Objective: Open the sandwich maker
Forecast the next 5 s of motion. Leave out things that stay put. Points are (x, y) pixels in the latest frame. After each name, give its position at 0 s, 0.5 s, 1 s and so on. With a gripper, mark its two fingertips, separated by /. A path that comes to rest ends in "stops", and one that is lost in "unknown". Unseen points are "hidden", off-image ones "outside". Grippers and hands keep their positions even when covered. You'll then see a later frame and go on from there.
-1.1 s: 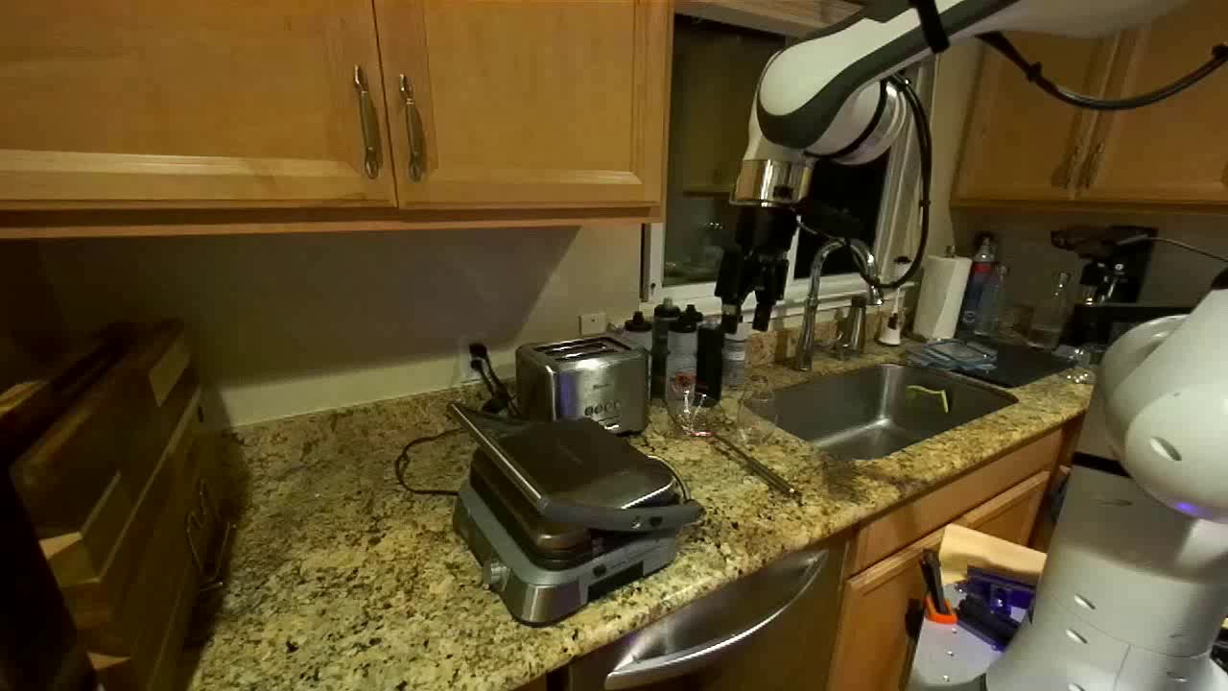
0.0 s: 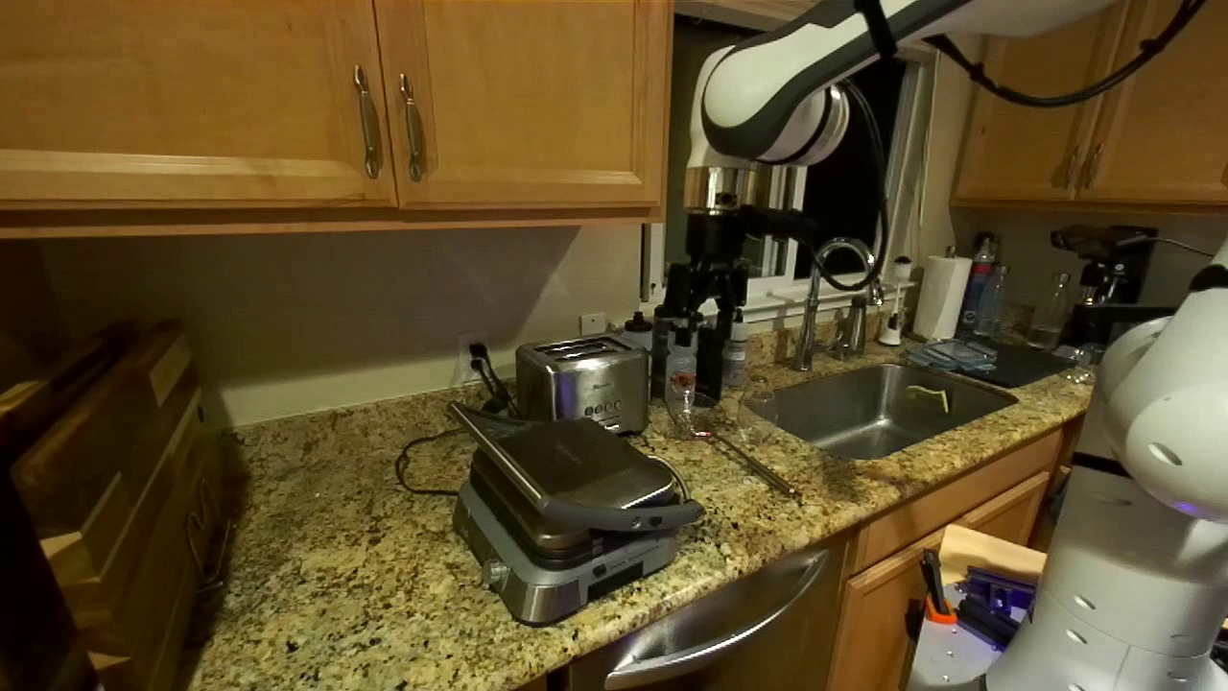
gripper: (721, 337)/(685, 344) (679, 348)/(641, 359) (668, 354)/(628, 365) (593, 382)/(544, 394) (555, 396)/(500, 410) (550, 413)/(494, 428) (535, 442)/(481, 462) (528, 464)/(478, 487) (495, 453)/(468, 462) (488, 460)/(482, 462) (488, 460)/(482, 461)

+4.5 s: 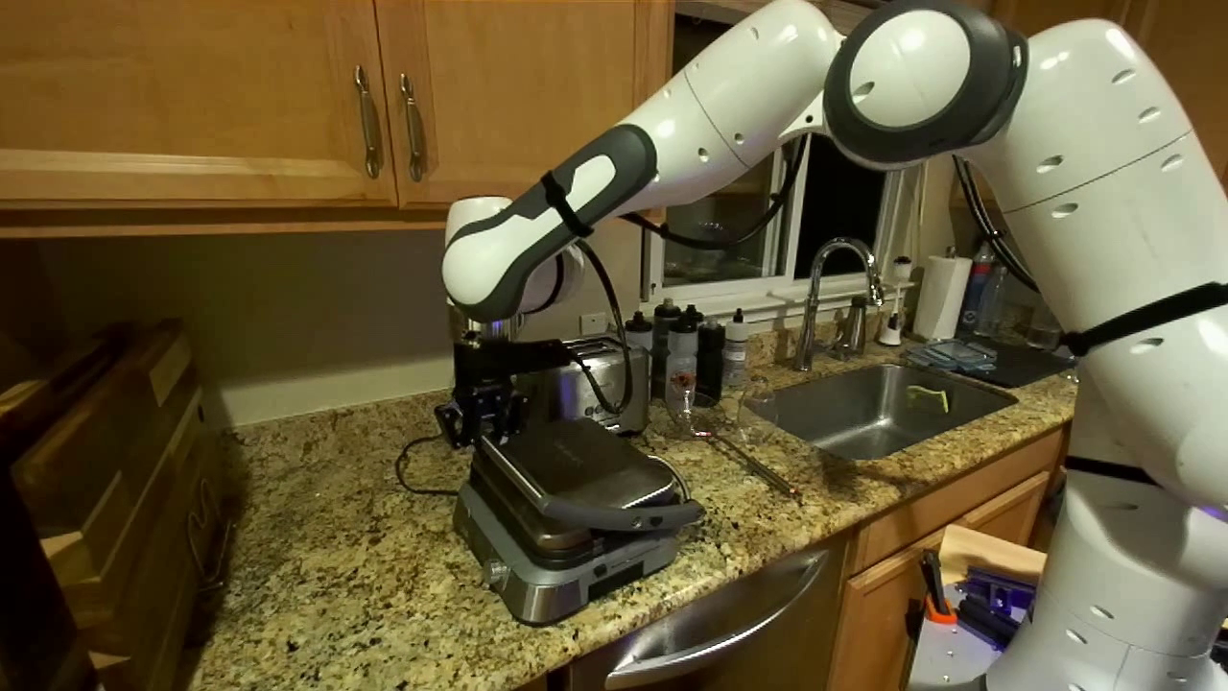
sandwich maker lid with handle: (574, 472) (578, 458) (583, 445) (588, 431) (595, 420) (603, 409) (610, 399) (623, 393) (654, 394) (663, 395) (670, 399)
gripper: (488, 460)/(482, 462) (488, 459)/(482, 461) (498, 435)/(493, 436) (539, 379)/(534, 380) (574, 352)/(569, 352) (587, 346)/(582, 346) (586, 348)/(581, 348) (622, 331)/(618, 331) (678, 337)/(674, 337) (692, 346)/(688, 346) (705, 366)/(701, 366)

